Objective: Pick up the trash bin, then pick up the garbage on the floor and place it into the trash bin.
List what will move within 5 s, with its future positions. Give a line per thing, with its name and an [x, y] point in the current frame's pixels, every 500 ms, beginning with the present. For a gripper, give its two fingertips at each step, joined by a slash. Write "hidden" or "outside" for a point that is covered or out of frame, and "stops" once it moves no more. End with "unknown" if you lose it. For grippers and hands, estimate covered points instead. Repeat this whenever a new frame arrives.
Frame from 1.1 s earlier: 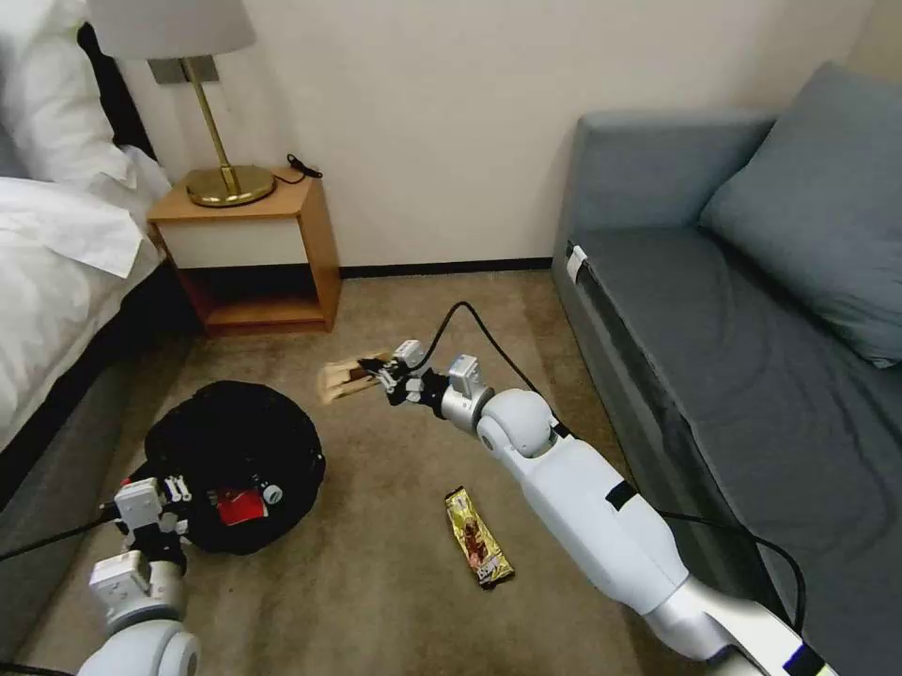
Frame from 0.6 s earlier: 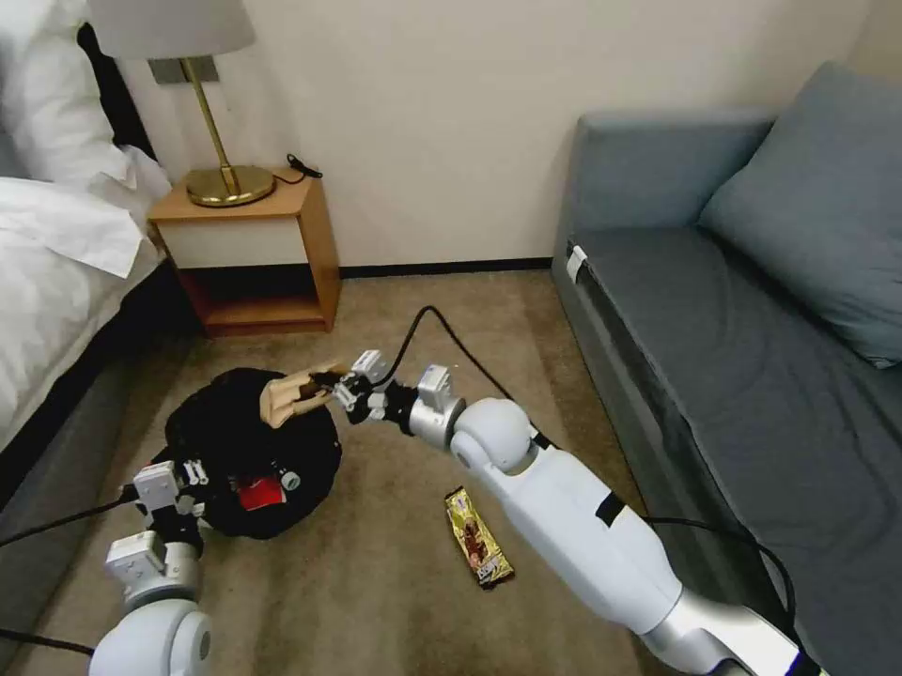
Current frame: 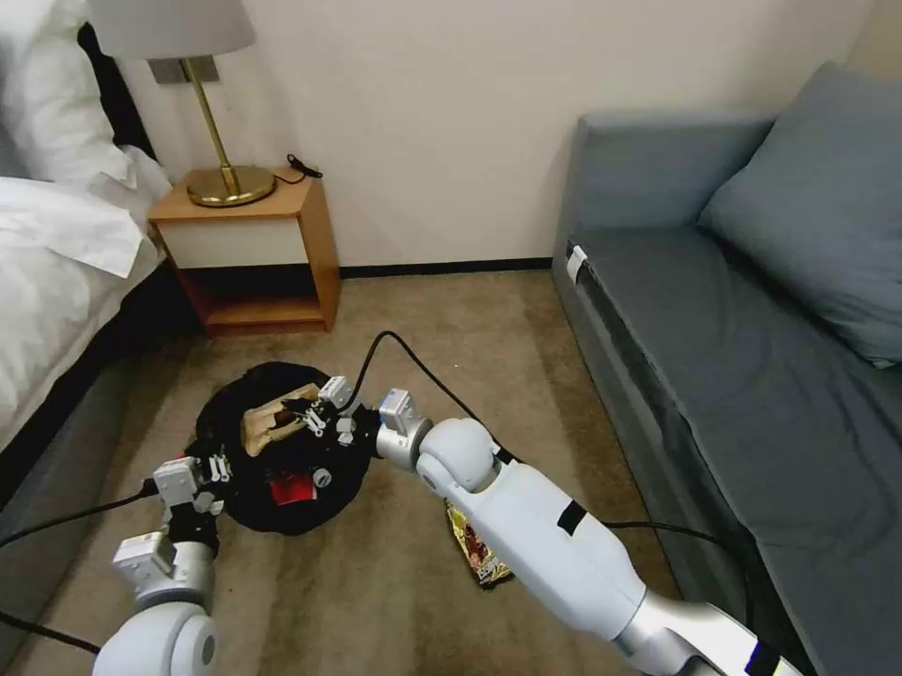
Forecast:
trash bin with black liner: [282, 448] [278, 449] [258, 449] [255, 453] [256, 463] [255, 464] [252, 463] [246, 460] [249, 458] [254, 455] [258, 456]
crumpled brown paper bag: [280, 418] [282, 483] [264, 483] [261, 486] [261, 496] [259, 496] [258, 496] [251, 493] [255, 492] [262, 489] [266, 490]
yellow snack wrapper: [479, 538] [479, 538] [479, 538] [479, 538] [479, 538] [480, 538] [481, 538] [466, 522] [421, 477] [334, 433] [305, 450]
robot's left gripper: [216, 434]/[220, 433] [213, 434]/[218, 433] [191, 436]/[195, 435] [189, 440]/[194, 438] [189, 448]/[194, 447] [187, 453]/[192, 452] [187, 450]/[192, 449] [180, 447]/[185, 445] [183, 446]/[188, 445] [193, 442]/[198, 441] [197, 444]/[202, 442]
robot's right gripper: [286, 403]/[285, 404] [299, 392]/[280, 412] [410, 432]/[378, 475] [459, 476]/[427, 515] [481, 482]/[453, 518] [482, 501]/[456, 537] [470, 510]/[458, 527] [451, 507]/[451, 507] [418, 448]/[417, 448] [288, 396]/[288, 396] [244, 429]/[244, 429]

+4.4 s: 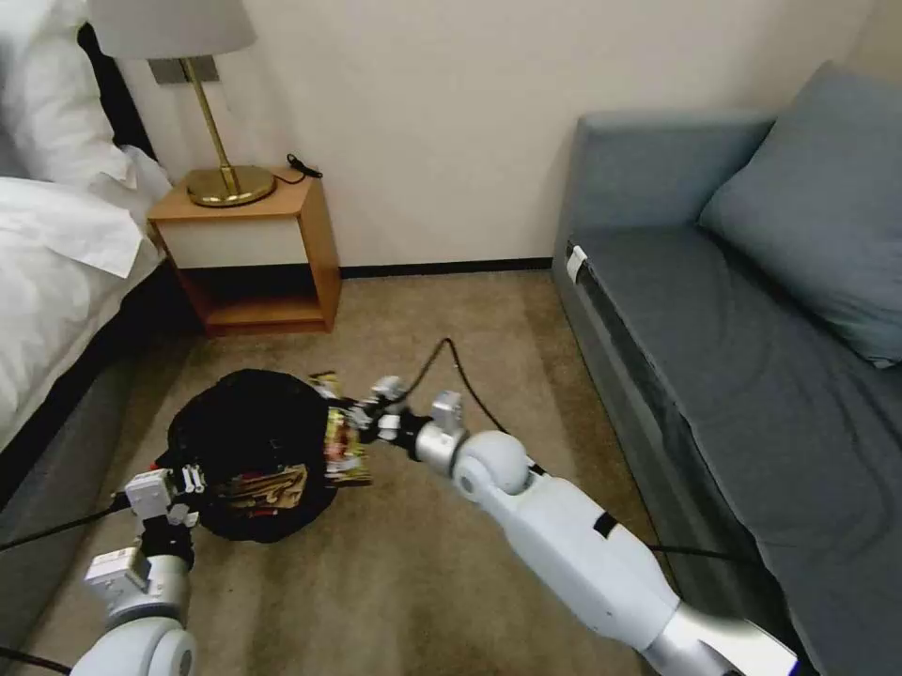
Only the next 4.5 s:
trash bin with black liner: [254, 455] [257, 456] [261, 457] [261, 456] [253, 450] [241, 451] [234, 468] [222, 478] stops
crumpled brown paper bag: [261, 489] [265, 490] [269, 491] [268, 491] [268, 481] [273, 466] [273, 462] hidden hidden hidden
yellow snack wrapper: [340, 430] [310, 446] [281, 463] [277, 475] [279, 474] [279, 461] [278, 459] [262, 467] stops
robot's left gripper: [189, 443]/[194, 442] [197, 443]/[202, 442] [196, 444]/[201, 443] [195, 447]/[200, 446] [186, 448]/[191, 446] [169, 462]/[170, 458] [172, 469]/[174, 463] [150, 520]/[171, 487] [80, 538]/[142, 488] [103, 444]/[175, 409]
robot's right gripper: [321, 399]/[321, 399] [246, 425]/[245, 425] [251, 441]/[239, 451] [289, 421]/[252, 452] [358, 364]/[314, 386] [410, 341]/[368, 357] [399, 346]/[357, 364] [390, 357]/[347, 377] [391, 346]/[346, 361] [444, 365]/[401, 367]

